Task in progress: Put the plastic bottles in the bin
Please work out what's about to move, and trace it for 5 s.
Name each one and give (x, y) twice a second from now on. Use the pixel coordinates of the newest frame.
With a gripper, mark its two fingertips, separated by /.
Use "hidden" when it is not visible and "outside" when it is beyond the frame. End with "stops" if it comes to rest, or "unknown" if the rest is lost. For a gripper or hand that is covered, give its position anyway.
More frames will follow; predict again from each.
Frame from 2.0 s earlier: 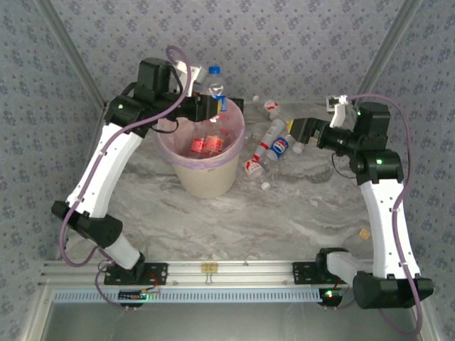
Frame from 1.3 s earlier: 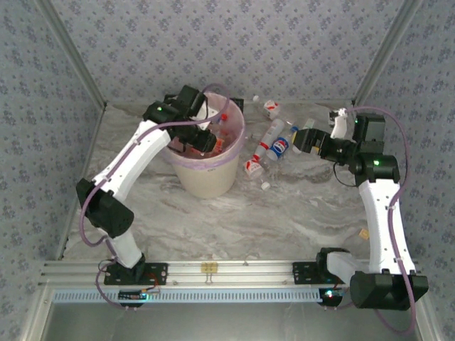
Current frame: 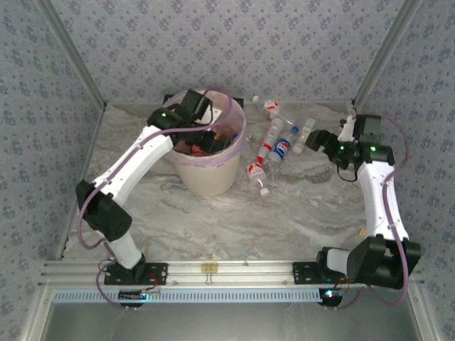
clear bottle with green-white label: (304, 135) (304, 135) (304, 135) (308, 134) (312, 132) (302, 128) (271, 120) (239, 112) (225, 107) (214, 102) (195, 116)
robot's left gripper: (201, 138)/(224, 148) (177, 132)/(205, 141) (173, 135)/(201, 143) (174, 135)/(202, 142) (179, 132)/(206, 136) (195, 118)/(218, 117) (210, 111)/(230, 108) (219, 109)/(239, 109) (224, 110)/(236, 110) (214, 104)/(225, 104) (185, 112)/(198, 115)
robot's right gripper: (309, 142)/(328, 154) (301, 141)/(317, 151) (298, 141)/(309, 149) (301, 144)/(307, 149) (308, 147)/(313, 151) (301, 136)/(306, 140) (262, 131)/(267, 131) (239, 133)/(243, 132) (233, 134)/(237, 133) (236, 127)/(250, 126) (274, 131)/(290, 135)

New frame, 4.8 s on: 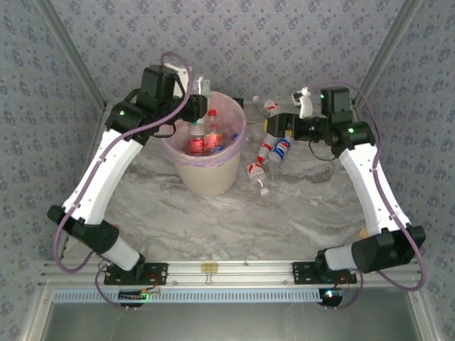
clear bottle with green-white label: (199, 105) (189, 131) (186, 141) hidden hidden hidden hidden hidden hidden hidden hidden
Pepsi bottle: (281, 149) (281, 149) (281, 149) (281, 149) (281, 149) (281, 149) (281, 149) (283, 149) (286, 150) (295, 145) (291, 139)
robot's left gripper: (189, 101)/(203, 103) (183, 125)/(195, 129) (182, 138)/(194, 141) (183, 138)/(202, 140) (177, 127)/(201, 129) (181, 119)/(207, 122) (193, 131)/(216, 134) (191, 134)/(214, 137) (192, 133)/(215, 137) (195, 131)/(217, 135) (216, 127)/(235, 129)
robot's right gripper: (265, 126)/(281, 128) (282, 136)/(298, 142) (285, 135)/(301, 141) (286, 136)/(301, 142) (288, 136)/(304, 143) (287, 155)/(305, 166) (288, 149)/(300, 158) (287, 135)/(298, 147) (291, 135)/(299, 144) (304, 127)/(312, 135) (292, 119)/(299, 123)

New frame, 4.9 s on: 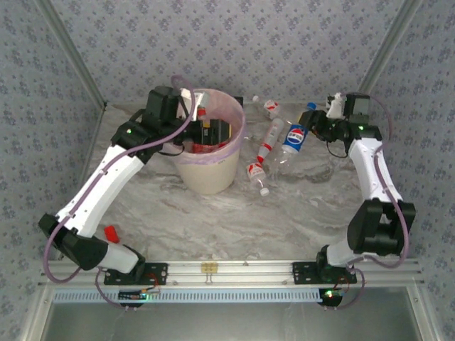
Pepsi bottle: (294, 140) (275, 137) (266, 134) (251, 120) (224, 103) (209, 115) (208, 132) (210, 137) stops
robot's left gripper: (210, 128)/(230, 130) (244, 130)/(259, 134) (260, 136)/(269, 139) (257, 131)/(263, 133) (210, 97)/(217, 97) (207, 123)/(214, 124) (198, 136)/(213, 140) (200, 123)/(212, 126) (215, 132)/(221, 133) (211, 130)/(223, 133) (192, 128)/(211, 133)
robot's right gripper: (299, 120)/(306, 126) (273, 118)/(279, 119) (266, 115)/(272, 115) (268, 112)/(283, 115) (291, 130)/(312, 136) (294, 135)/(315, 142) (293, 136)/(314, 143) (292, 138)/(313, 146) (285, 149)/(305, 156) (283, 148)/(299, 157) (270, 134)/(283, 142)

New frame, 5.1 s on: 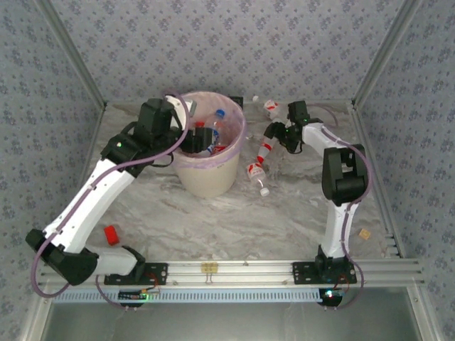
white-label bottle with red cap: (270, 139) (270, 140) (282, 137) (275, 130) (267, 126) (262, 126) (251, 120) (226, 105) (219, 113) (217, 125) (223, 129)
robot's left gripper: (190, 130)/(209, 134) (189, 135)/(208, 139) (191, 135)/(210, 139) (216, 114)/(233, 116) (246, 116)/(262, 118) (254, 116)/(267, 118) (258, 117)/(267, 118) (229, 96)/(237, 97) (195, 108)/(204, 109) (211, 124)/(219, 124) (204, 120)/(221, 122)
robot's right gripper: (268, 136)/(282, 145) (263, 140)/(275, 147) (277, 139)/(286, 144) (282, 127)/(288, 129) (267, 135)/(270, 134) (263, 135)/(266, 134) (263, 134)/(267, 132) (279, 130)/(290, 128) (286, 131)/(300, 133) (287, 134)/(303, 137) (286, 135)/(301, 139)

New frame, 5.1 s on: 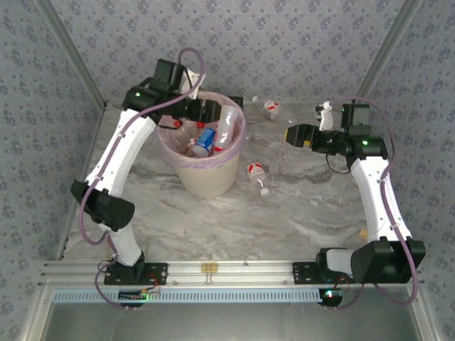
red-label bottle with white cap: (272, 109) (272, 109) (272, 109) (272, 109) (272, 109) (272, 109) (271, 115) (274, 115) (270, 105) (265, 94) (243, 91)
robot's left gripper: (202, 112)/(219, 114) (216, 125)/(226, 127) (218, 128)/(229, 130) (191, 119)/(209, 123) (184, 130)/(202, 133) (179, 128)/(198, 131) (182, 128)/(200, 130) (189, 124)/(207, 123) (206, 109)/(225, 102) (249, 108)/(268, 107) (257, 101)/(272, 100)
robot's right gripper: (286, 135)/(301, 139) (286, 135)/(302, 139) (286, 134)/(302, 138) (284, 134)/(308, 132) (282, 126)/(302, 118) (285, 124)/(300, 117) (288, 129)/(298, 125) (292, 133)/(302, 129) (294, 123)/(307, 121) (281, 129)/(292, 127) (271, 133)/(281, 131)

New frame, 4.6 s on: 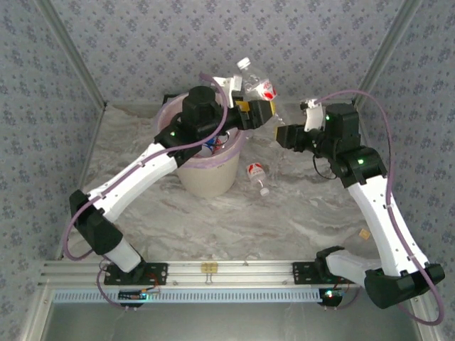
red-label bottle with white cap: (264, 92) (238, 91) (212, 90) (186, 88) (194, 104) (203, 119) (207, 126) stops
small red-label bottle with white cap: (257, 175) (257, 175) (257, 175) (257, 175) (257, 175) (257, 175) (257, 175) (257, 175) (257, 174) (261, 170) (264, 166)
robot's left gripper: (253, 105)/(272, 105) (258, 100)/(270, 99) (246, 96)/(258, 95) (186, 96)/(199, 96) (193, 112)/(205, 114) (196, 118)/(216, 125) (200, 119)/(216, 124) (202, 128)/(217, 130) (198, 126)/(217, 129) (190, 116)/(212, 121) (181, 105)/(203, 108)
robot's right gripper: (278, 130)/(288, 129) (271, 131)/(281, 130) (267, 130)/(288, 126) (278, 134)/(299, 130) (277, 135)/(298, 131) (277, 135)/(298, 132) (275, 136)/(296, 133) (275, 143)/(296, 141) (264, 172)/(285, 168) (254, 180)/(273, 177) (258, 182)/(270, 181)

